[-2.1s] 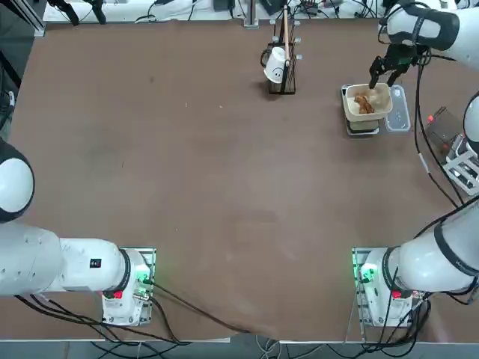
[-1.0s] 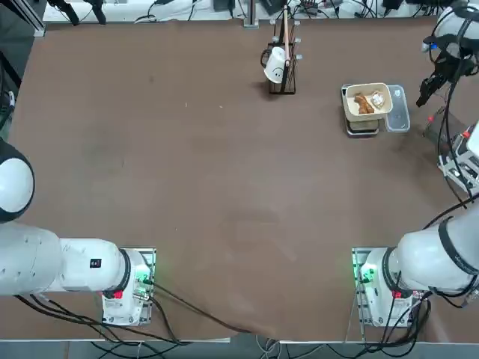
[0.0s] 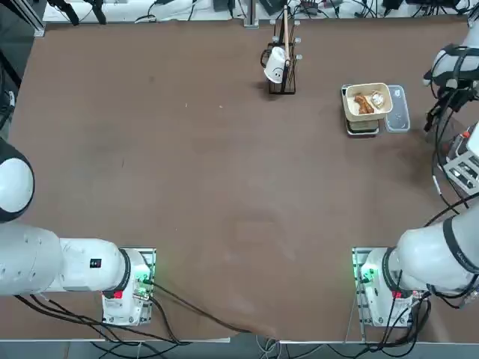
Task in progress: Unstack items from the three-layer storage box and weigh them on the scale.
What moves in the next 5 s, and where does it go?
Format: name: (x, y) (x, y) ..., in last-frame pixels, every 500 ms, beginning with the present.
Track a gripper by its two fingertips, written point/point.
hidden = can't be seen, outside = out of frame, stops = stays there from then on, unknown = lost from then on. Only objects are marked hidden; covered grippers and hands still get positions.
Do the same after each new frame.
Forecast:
clear drawer with red knob: (451, 136) (458, 143) (464, 149) (468, 153) stops
right gripper: (425, 130)/(428, 132) (433, 137)/(436, 139) (441, 144)/(444, 145) (443, 145)/(446, 146) (439, 139)/(442, 141) (435, 134)/(438, 135) (432, 138)/(436, 139) (436, 144)/(441, 145) (439, 146)/(446, 148) stops

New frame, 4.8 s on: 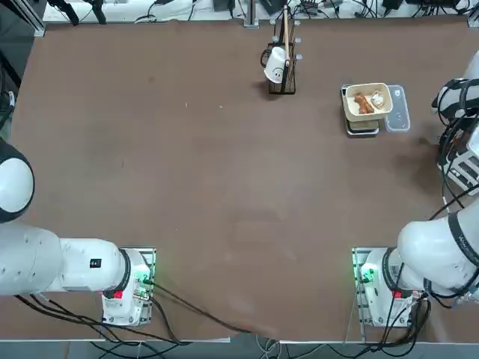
clear drawer with red knob: (459, 159) (459, 159) (459, 159) (459, 159) (459, 159) (458, 158) (450, 150) (443, 144) (438, 139) stops
brown chicken piece: hidden hidden hidden hidden hidden hidden (445, 144) (442, 141) (437, 136) stops
right gripper: (440, 147)/(446, 149) (440, 147)/(446, 149) (441, 147)/(446, 150) (441, 147)/(445, 150) (442, 147)/(445, 150) (441, 147)/(445, 149) (432, 139)/(436, 141) (426, 133)/(430, 134) (421, 128)/(425, 129) (416, 122)/(420, 122) (417, 117)/(421, 117)

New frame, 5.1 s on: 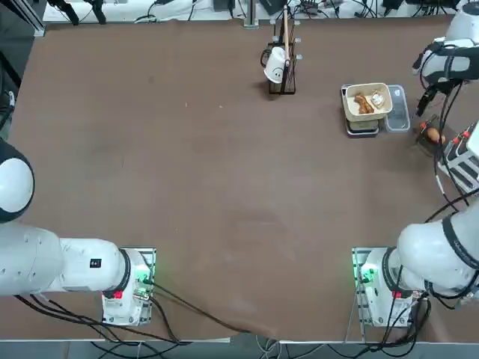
brown chicken piece: (436, 135) (436, 135) (436, 135) (436, 135) (438, 135) (442, 133) (422, 117) (402, 101) (378, 95) (368, 100) (369, 99)
right gripper: (418, 115)/(421, 116) (439, 128)/(443, 129) (435, 133)/(440, 132) (431, 138)/(437, 135) (432, 139)/(439, 134) (434, 136)/(441, 132) (414, 119)/(422, 115) (393, 101)/(404, 98) (373, 91)/(385, 90) (376, 89)/(391, 88) (403, 100)/(411, 98)

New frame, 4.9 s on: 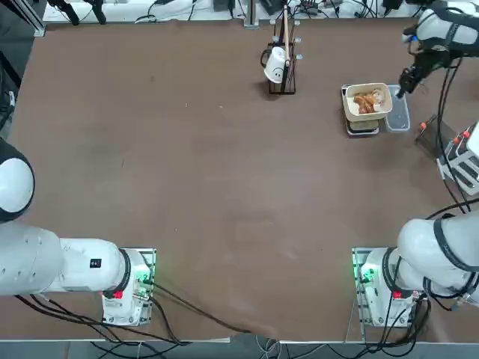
clear drawer with red knob: (436, 138) (436, 138) (436, 138) (441, 142) (446, 146) (455, 155) (459, 158) stops
right gripper: (398, 96)/(407, 93) (419, 111)/(423, 112) (412, 125)/(415, 126) (418, 132)/(421, 133) (425, 139)/(428, 140) (435, 148)/(438, 150) (438, 151)/(441, 153) (439, 151)/(442, 153) (439, 143)/(442, 144) (439, 132)/(442, 134) (423, 96)/(428, 96)

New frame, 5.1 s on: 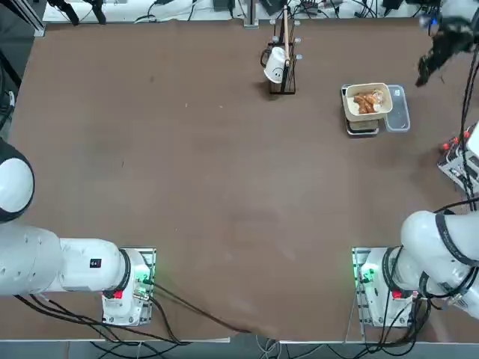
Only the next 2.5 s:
right gripper: (418, 85)/(423, 84) (398, 51)/(412, 54) (400, 33)/(421, 38) (404, 25)/(428, 30) (407, 20)/(433, 23) (410, 14)/(439, 16)

